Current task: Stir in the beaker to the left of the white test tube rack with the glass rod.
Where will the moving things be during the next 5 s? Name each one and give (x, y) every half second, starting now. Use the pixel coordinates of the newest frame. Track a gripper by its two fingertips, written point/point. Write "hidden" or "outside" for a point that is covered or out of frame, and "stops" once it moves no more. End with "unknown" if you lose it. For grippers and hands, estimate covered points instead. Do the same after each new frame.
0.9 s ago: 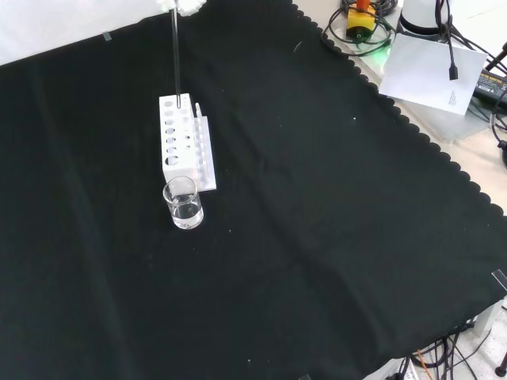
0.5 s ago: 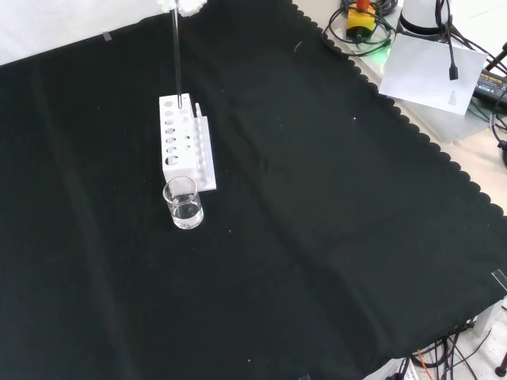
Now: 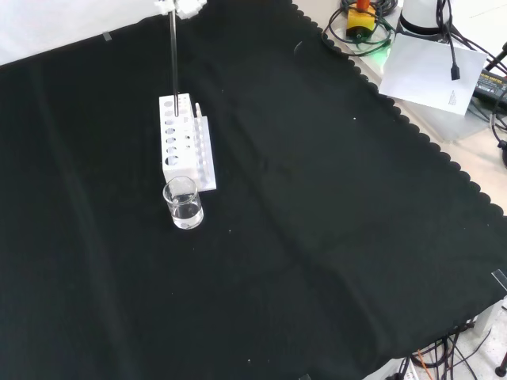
glass rod: (173, 52) (181, 81) (175, 112) (173, 137) (178, 145) (179, 153) (176, 159) (175, 164) (180, 163) (179, 166) (170, 164)
robot gripper with white padded fingers: (167, 10)/(177, 11) (173, 39)/(183, 39) (167, 73)/(178, 72) (164, 101)/(175, 98) (168, 112)/(179, 110) (170, 122)/(180, 119) (166, 129)/(176, 125) (164, 134)/(175, 130) (171, 134)/(181, 130) (170, 137)/(180, 133) (161, 136)/(171, 132)

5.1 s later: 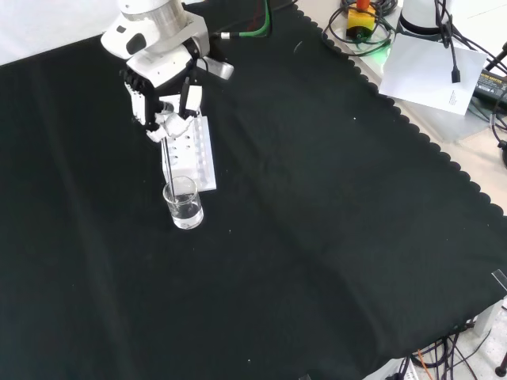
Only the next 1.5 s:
glass rod: (169, 162) (183, 150) (183, 164) (178, 165)
robot gripper with white padded fingers: (159, 135)/(170, 131) (173, 119)/(184, 116) (175, 135)/(185, 131) (169, 136)/(179, 132)

